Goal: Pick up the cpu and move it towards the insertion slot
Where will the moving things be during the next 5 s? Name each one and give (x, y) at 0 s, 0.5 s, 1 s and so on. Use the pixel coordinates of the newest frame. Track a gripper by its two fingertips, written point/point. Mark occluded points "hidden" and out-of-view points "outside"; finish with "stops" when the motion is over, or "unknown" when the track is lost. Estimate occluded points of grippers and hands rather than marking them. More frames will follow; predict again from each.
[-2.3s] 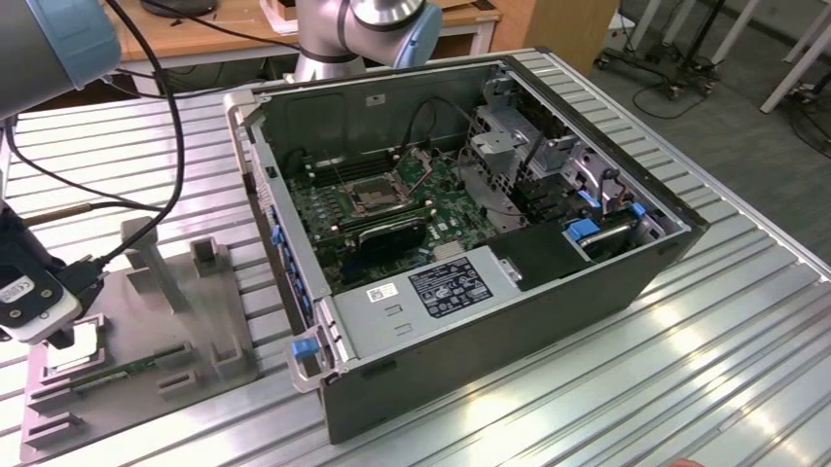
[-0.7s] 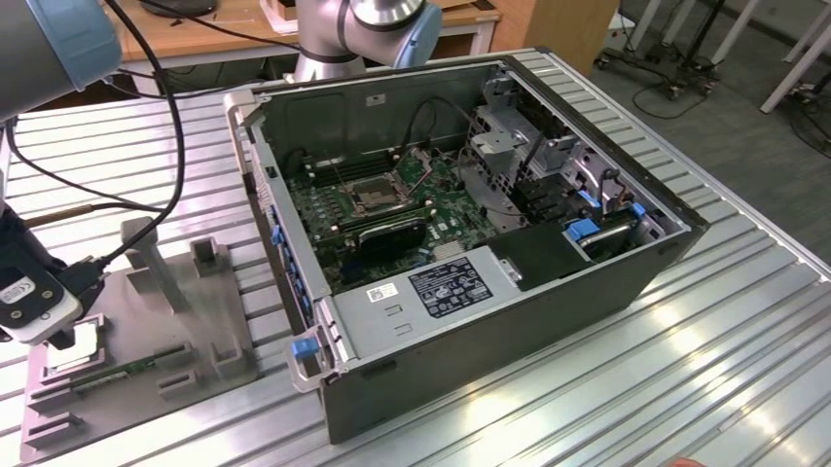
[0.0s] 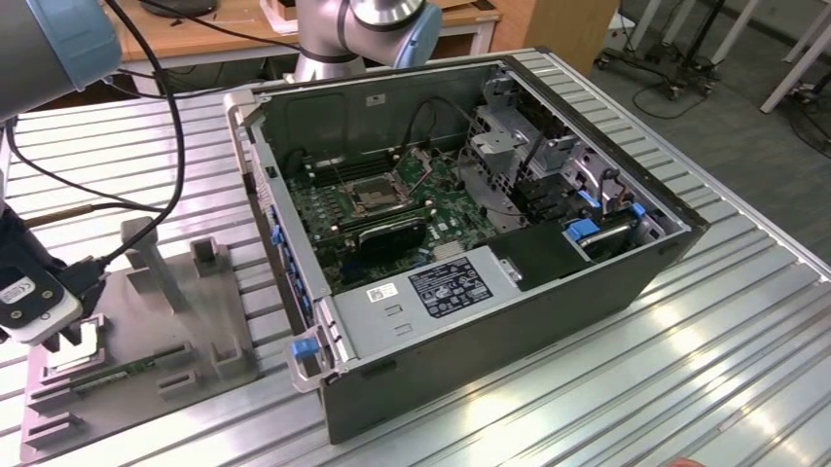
black two-finger gripper: (52, 349)/(77, 341) (38, 353)/(91, 334) (31, 356)/(101, 331) (32, 358)/(102, 333) (34, 360)/(104, 336) (36, 362)/(106, 339) stops

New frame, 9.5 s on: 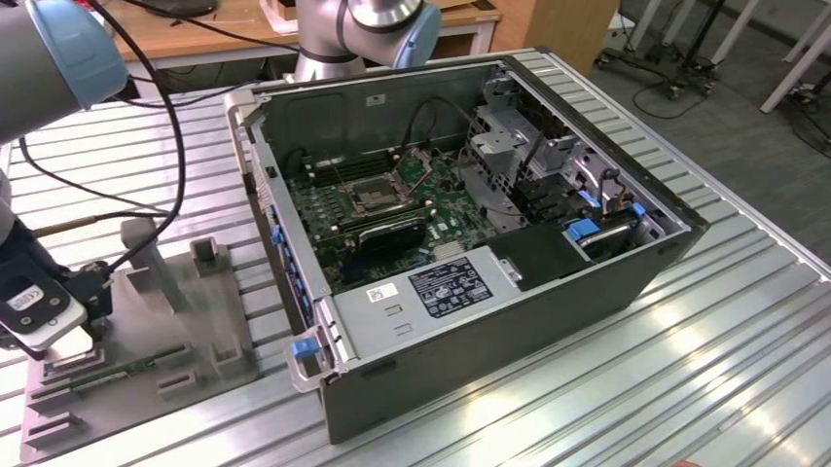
silver square CPU: (68, 341) (64, 338) (62, 337) (62, 336) (62, 336) (60, 334) (56, 331) (49, 326) (43, 319) (34, 310) (28, 304)
black two-finger gripper: (40, 358)/(97, 339) (37, 355)/(95, 335) (34, 353)/(93, 333) (34, 353)/(92, 332) (34, 353)/(92, 332) (31, 351)/(91, 330) (27, 348)/(88, 327) (21, 343)/(82, 322) (14, 337)/(77, 317) (5, 328)/(69, 308) (0, 322)/(64, 302)

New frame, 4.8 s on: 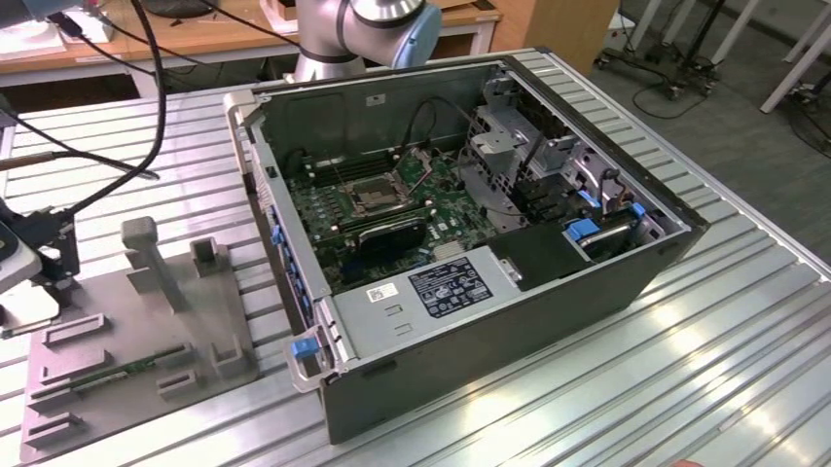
silver square CPU: (29, 305) (27, 303) (26, 302) (24, 301) (22, 299) (19, 296) (17, 292) stops
black two-finger gripper: (0, 323)/(65, 302) (0, 322)/(63, 301) (0, 320)/(62, 299) (0, 319)/(61, 298) (0, 317)/(59, 297) (0, 314)/(56, 293) (0, 310)/(53, 290) stops

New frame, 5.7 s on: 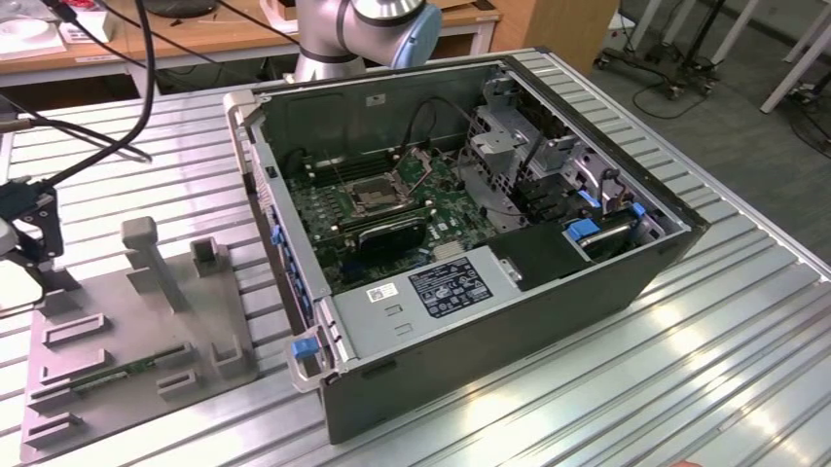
silver square CPU: (10, 287) (8, 283) (5, 280) (4, 279) (4, 279) (3, 278) (3, 276) (2, 272) (2, 267) (2, 263) (1, 259)
black two-finger gripper: (0, 305)/(48, 284) (0, 302)/(45, 281) (0, 298)/(42, 278) (0, 297)/(40, 276) (0, 297)/(40, 276) (0, 296)/(40, 275) (0, 294)/(38, 273) (0, 289)/(33, 269) (0, 284)/(28, 264) (0, 280)/(23, 260) (0, 275)/(18, 256)

